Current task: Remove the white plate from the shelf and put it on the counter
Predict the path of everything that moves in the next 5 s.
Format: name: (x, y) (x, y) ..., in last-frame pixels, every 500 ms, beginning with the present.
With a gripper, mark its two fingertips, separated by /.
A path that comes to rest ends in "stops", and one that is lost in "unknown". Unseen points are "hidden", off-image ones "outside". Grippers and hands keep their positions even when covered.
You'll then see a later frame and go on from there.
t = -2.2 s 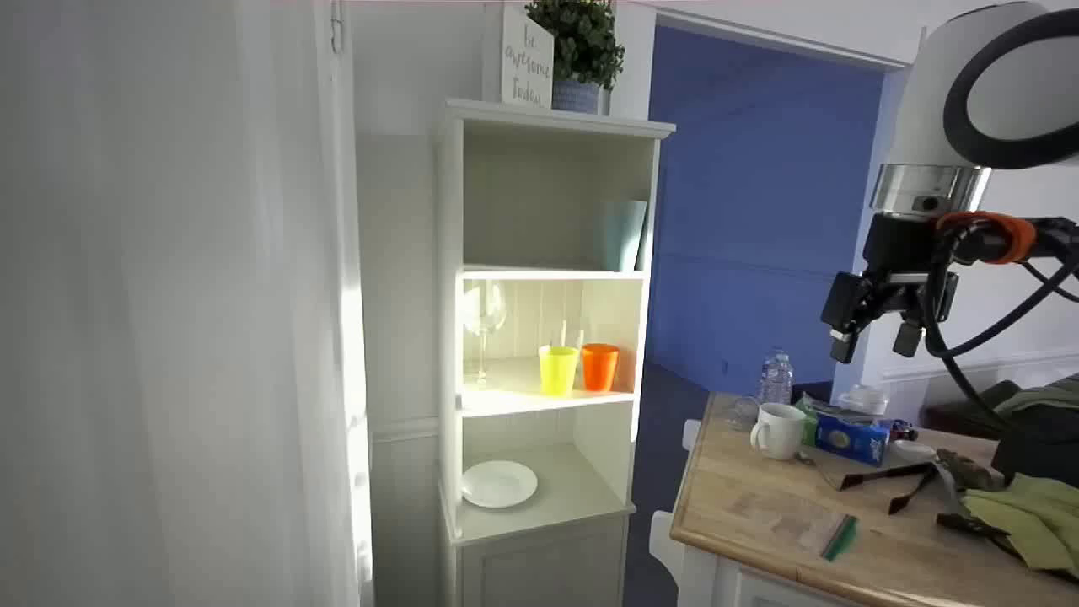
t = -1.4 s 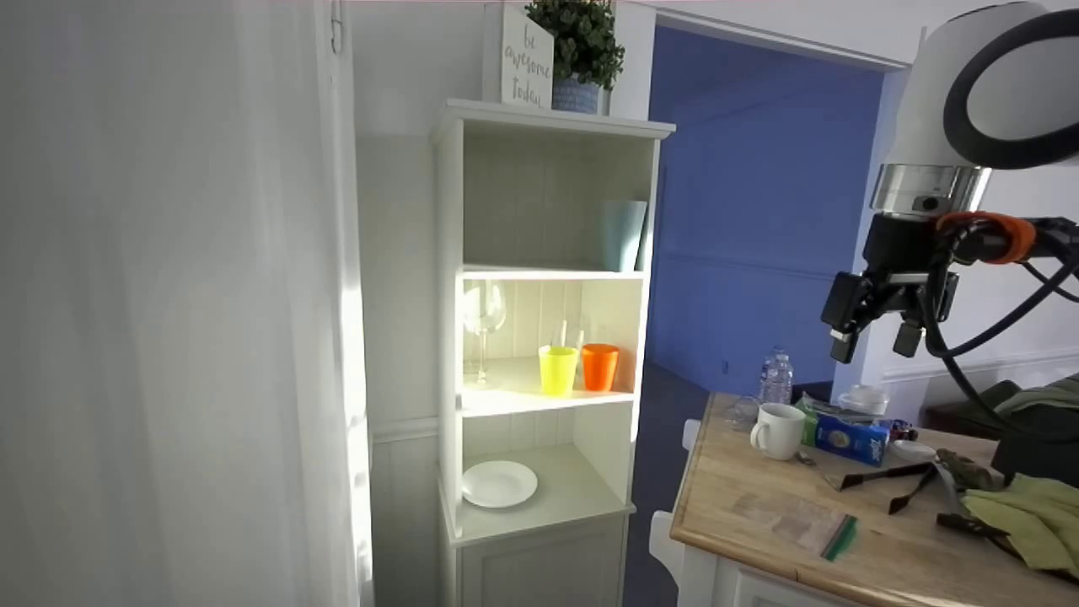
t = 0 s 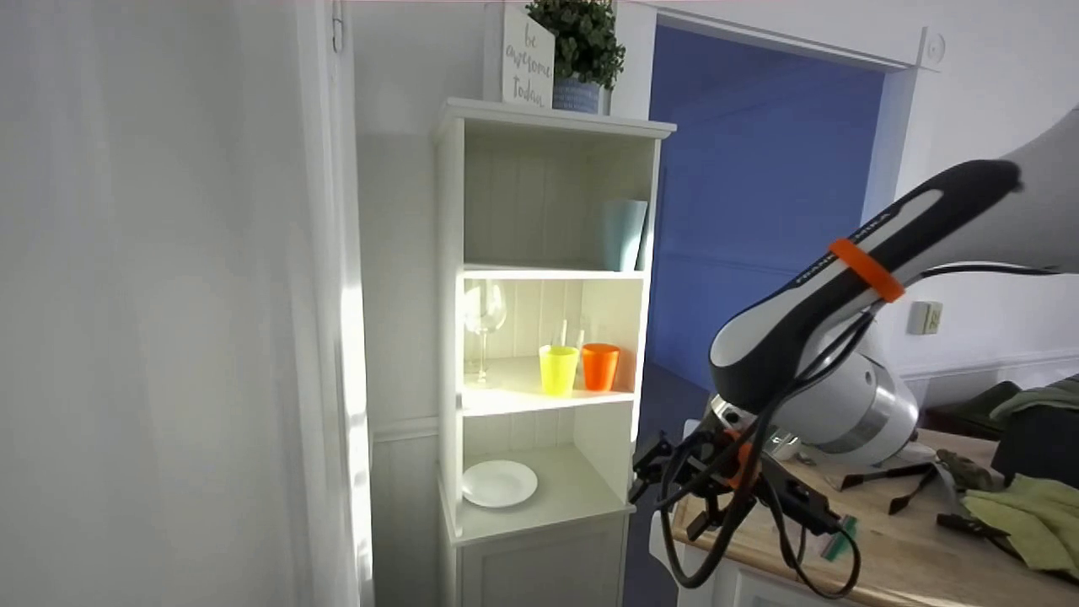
gripper: (682, 536)/(628, 502) (645, 547)/(593, 513) (644, 544)/(593, 511) (622, 529)/(576, 496) (596, 522)/(559, 488) (568, 524)/(536, 490) (554, 517)/(529, 481) (546, 519)/(524, 482) (533, 517)/(518, 490) (521, 512)/(515, 503) (525, 507)/(525, 507)

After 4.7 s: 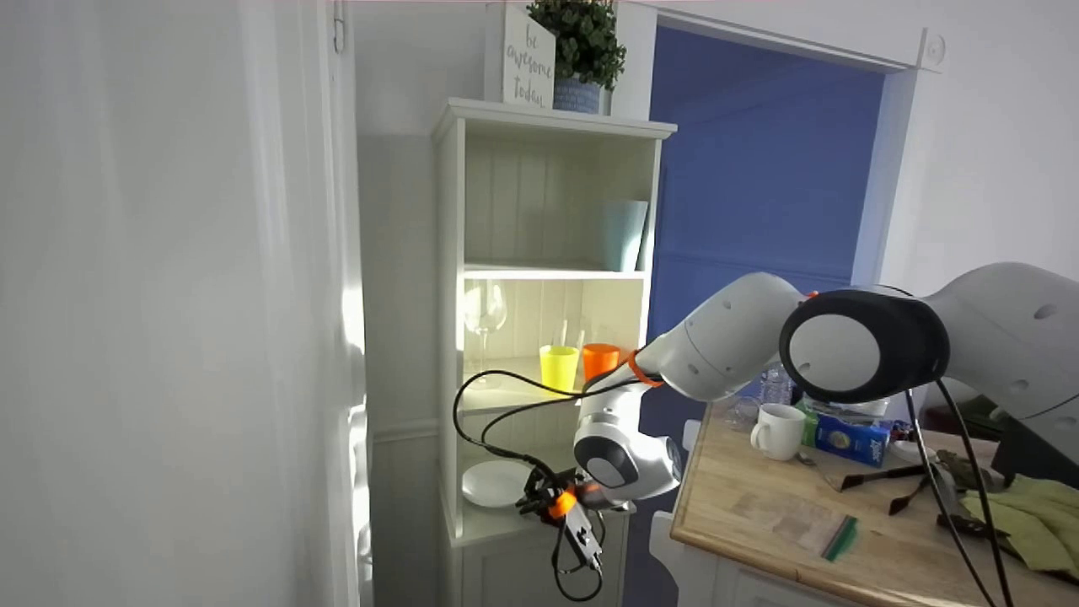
gripper: (522, 512)/(518, 505) (526, 506)/(526, 506) (526, 506)/(526, 506) (528, 510)/(524, 502) (532, 512)/(517, 485) (533, 512)/(515, 479) (527, 509)/(509, 473) (519, 505)/(503, 474) (513, 501)/(505, 486) stops

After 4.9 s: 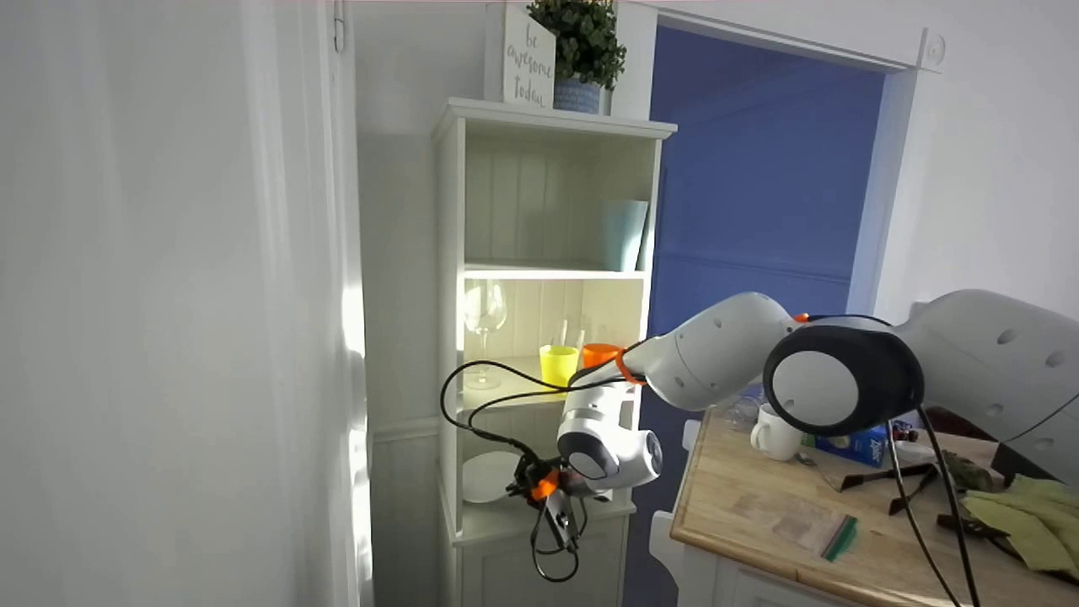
white plate: (492, 475) (505, 472) (511, 479) (518, 492) (546, 492) (606, 479) (663, 464) (715, 447) (756, 440) (775, 445) (781, 459)
gripper: (511, 493)/(509, 490) (529, 489)/(528, 486) (538, 495)/(537, 492) (554, 507)/(552, 504) (588, 502)/(586, 499) (640, 489)/(637, 485) (716, 472)/(713, 468) (765, 456)/(763, 452) (802, 449)/(800, 445) (823, 447)/(821, 443) (816, 469)/(814, 465)

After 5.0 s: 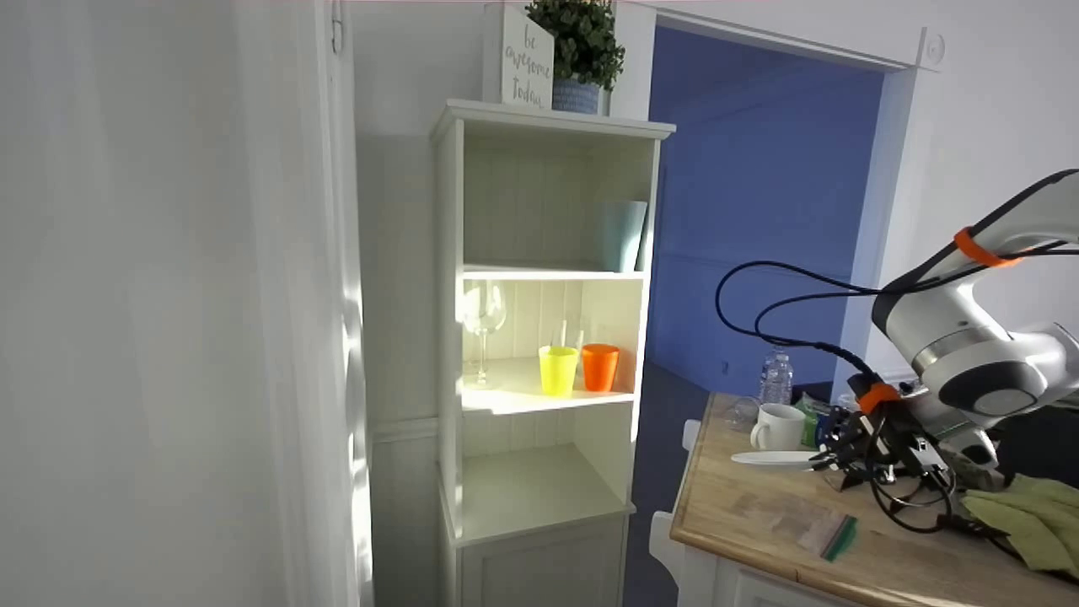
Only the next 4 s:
white plate: (781, 459) (793, 462) (800, 468) (792, 481) (784, 481) stops
gripper: (816, 469)/(814, 465) (836, 473)/(834, 469) (831, 492)/(829, 488) (824, 500)/(823, 495) (813, 502)/(811, 498) (806, 502)/(804, 498) (815, 521)/(803, 495) (819, 520)/(804, 490) (848, 490)/(814, 445)

